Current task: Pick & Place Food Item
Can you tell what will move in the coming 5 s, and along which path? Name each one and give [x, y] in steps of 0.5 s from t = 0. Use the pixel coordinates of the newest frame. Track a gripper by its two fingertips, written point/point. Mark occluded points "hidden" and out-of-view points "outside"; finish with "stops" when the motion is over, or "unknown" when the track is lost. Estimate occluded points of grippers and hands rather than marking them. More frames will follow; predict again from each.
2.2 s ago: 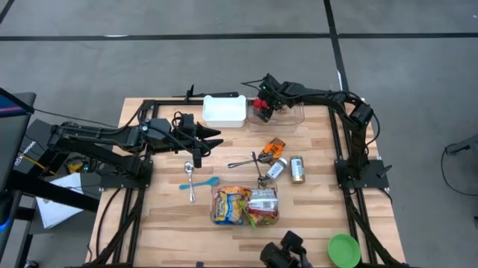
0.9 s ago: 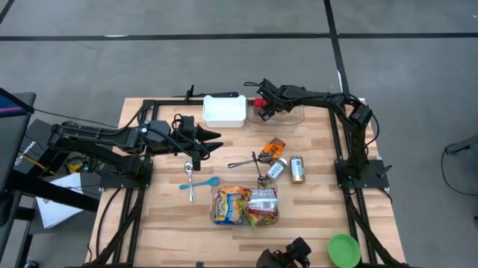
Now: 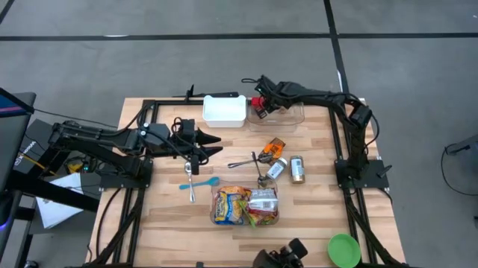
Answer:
brown spice jar: [297, 169] [297, 169] [297, 169] [297, 169] [297, 169] [297, 169] [297, 169] [297, 169] [296, 168] [289, 163] [282, 157]
robot's right gripper: [268, 106]/[272, 103] [266, 104]/[269, 103] [272, 108]/[274, 106] [274, 112]/[278, 109] [288, 145]/[301, 139] [297, 174]/[303, 161] [309, 180]/[296, 171] [304, 181]/[292, 172] [306, 182]/[293, 176] [295, 180]/[284, 173] [288, 171]/[279, 162]

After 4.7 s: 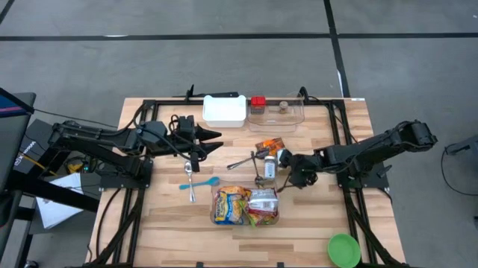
robot's right gripper: [289, 175]/[279, 166] [281, 169]/[275, 157] [288, 170]/[281, 162] [282, 169]/[274, 163] [284, 158]/[280, 149] [292, 157]/[288, 147] [290, 156]/[288, 144] [288, 161]/[286, 148] [289, 160]/[287, 143] [296, 157]/[284, 147] [286, 162]/[272, 156]

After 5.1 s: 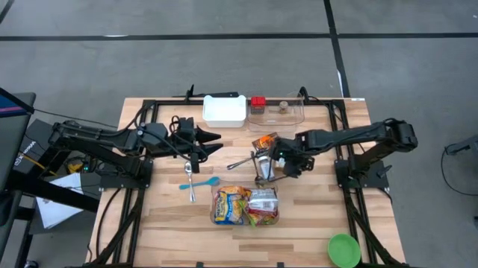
brown spice jar: [279, 156] [276, 156] [272, 156] [267, 157] [251, 158] [232, 158] stops
orange snack packet: [266, 143] [266, 143] [266, 143] [266, 143] [254, 142] [239, 142] [235, 142] stops
dark metal spoon: [249, 159] [249, 159] [249, 159] [249, 159] [237, 161] [221, 165] stops
dark metal spoon: [257, 170] [257, 170] [257, 170] [257, 170] [252, 175] [247, 181] stops
robot's left gripper: [221, 137]/[223, 144] [222, 138]/[223, 146] [222, 140]/[223, 147] [222, 140]/[223, 148] [222, 140]/[223, 148] [222, 139]/[223, 147] [222, 137]/[223, 145] [222, 134]/[223, 143] [219, 128]/[223, 134] [214, 136]/[224, 137] [222, 155]/[233, 155]
robot's right gripper: [290, 165]/[275, 159] [289, 165]/[274, 161] [290, 165]/[276, 161] [284, 165]/[270, 159] [254, 158]/[244, 150] [242, 154]/[234, 143] [244, 151]/[238, 138] [248, 165]/[253, 150] [272, 193]/[278, 182] [286, 194]/[290, 182] [294, 182]/[300, 169]

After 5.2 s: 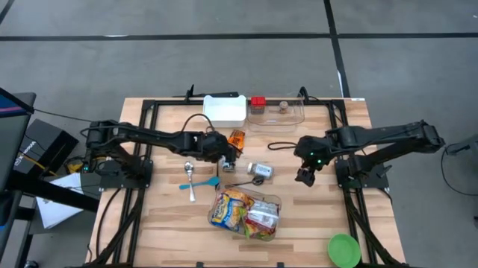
brown spice jar: [229, 159] [229, 159] [229, 159] [229, 159] [228, 159] [228, 158] [228, 158] [228, 158] [228, 157] [231, 154] [235, 151]
robot's left gripper: [221, 156]/[233, 157] [221, 158]/[235, 158] [224, 163]/[238, 161] [224, 162]/[238, 160] [225, 160]/[236, 159] [224, 160]/[238, 159] [224, 149]/[236, 147] [223, 149]/[236, 148] [224, 149]/[236, 149] [224, 147]/[235, 147] [236, 138]/[243, 145]

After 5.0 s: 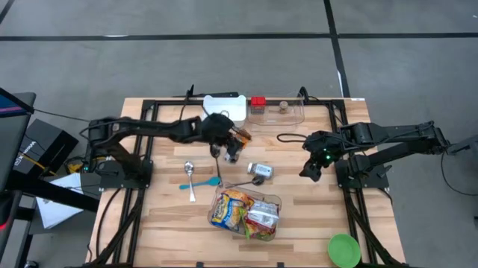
robot's left gripper: [236, 138]/[243, 145] [239, 139]/[246, 148] [231, 144]/[237, 154] [235, 147]/[240, 158] [235, 148]/[241, 161] [236, 146]/[241, 160] [227, 152]/[229, 163] [223, 178]/[223, 178] [225, 184]/[225, 184] [223, 188]/[223, 188] [222, 176]/[222, 176]
robot's right gripper: [300, 175]/[306, 164] [298, 170]/[307, 161] [297, 165]/[307, 157] [300, 164]/[312, 158] [301, 164]/[313, 158] [301, 165]/[313, 158] [299, 163]/[311, 157] [295, 159]/[306, 153] [294, 158]/[305, 152] [293, 169]/[302, 161] [299, 211]/[307, 201]

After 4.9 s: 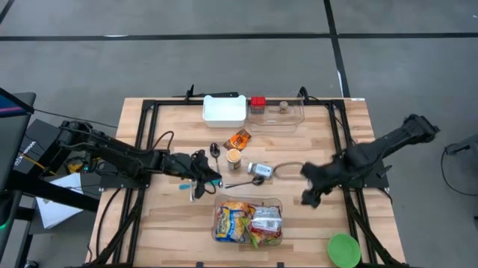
robot's left gripper: [222, 177]/[222, 177] [222, 174]/[222, 174] [222, 174]/[222, 174] [220, 164]/[220, 164] [222, 146]/[223, 156] [224, 126]/[228, 141] [232, 138]/[234, 153] [239, 146]/[240, 161] [235, 149]/[235, 164] [227, 136]/[229, 152] [215, 122]/[220, 138]
robot's right gripper: [302, 203]/[310, 193] [289, 230]/[298, 220] [280, 217]/[290, 208] [286, 204]/[297, 195] [286, 172]/[294, 163] [285, 143]/[291, 134] [285, 136]/[291, 127] [285, 137]/[292, 128] [286, 138]/[293, 129] [282, 133]/[288, 125] [257, 132]/[264, 126]

